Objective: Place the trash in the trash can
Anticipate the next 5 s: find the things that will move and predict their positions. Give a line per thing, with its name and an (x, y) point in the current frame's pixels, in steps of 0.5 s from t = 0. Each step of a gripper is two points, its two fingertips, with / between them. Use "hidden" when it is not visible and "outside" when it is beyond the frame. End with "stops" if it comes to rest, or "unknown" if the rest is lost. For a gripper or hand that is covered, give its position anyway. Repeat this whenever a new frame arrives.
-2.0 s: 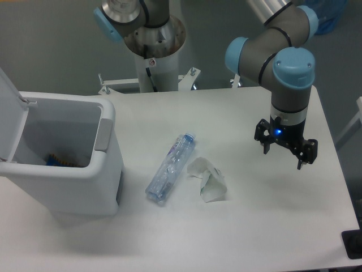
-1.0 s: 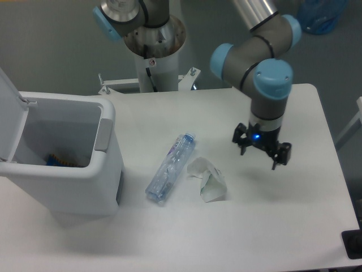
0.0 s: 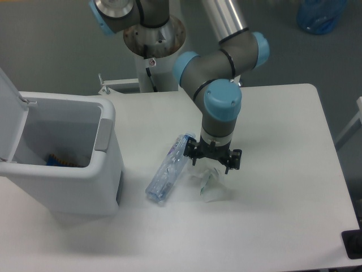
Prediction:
crumpled white wrapper: (209, 179) (200, 179) (190, 179) (181, 178) (132, 154) (79, 129) (71, 140) (74, 155) stops
gripper: (222, 172)/(192, 164) (218, 171)/(218, 171) (219, 178)/(219, 178) (203, 176)/(203, 176) (144, 145)/(144, 145) (99, 127)/(99, 127) (100, 138)/(72, 120) (121, 149)/(88, 128) (177, 171)/(145, 156) (182, 189)/(154, 178) (178, 188)/(151, 176)

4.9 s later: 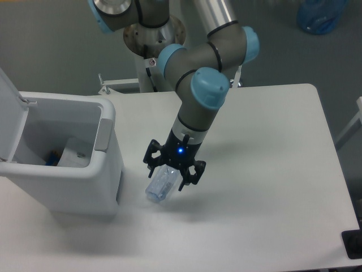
clear plastic bottle: (171, 168) (171, 168) (171, 168) (171, 168) (171, 168) (173, 181) (176, 194) (181, 189) (166, 163) (135, 135) (78, 131)
gripper: (179, 187)/(152, 175) (176, 191)/(149, 179) (176, 196)/(148, 183) (170, 197)/(143, 184) (166, 194)/(153, 187) (163, 200)/(161, 199) (169, 219)/(167, 218) (184, 217)/(180, 216) (157, 172)/(151, 169) (137, 146)/(131, 142) (74, 139)/(68, 134)

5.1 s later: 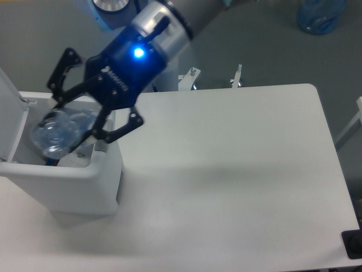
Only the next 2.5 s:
clear plastic bottle: (64, 131) (45, 141) (56, 146) (82, 147) (93, 138) (93, 138)
gripper: (62, 142)/(57, 137) (30, 149)/(25, 145) (45, 159)/(35, 147) (64, 161)/(35, 127) (149, 151)/(112, 125) (251, 154)/(210, 140)

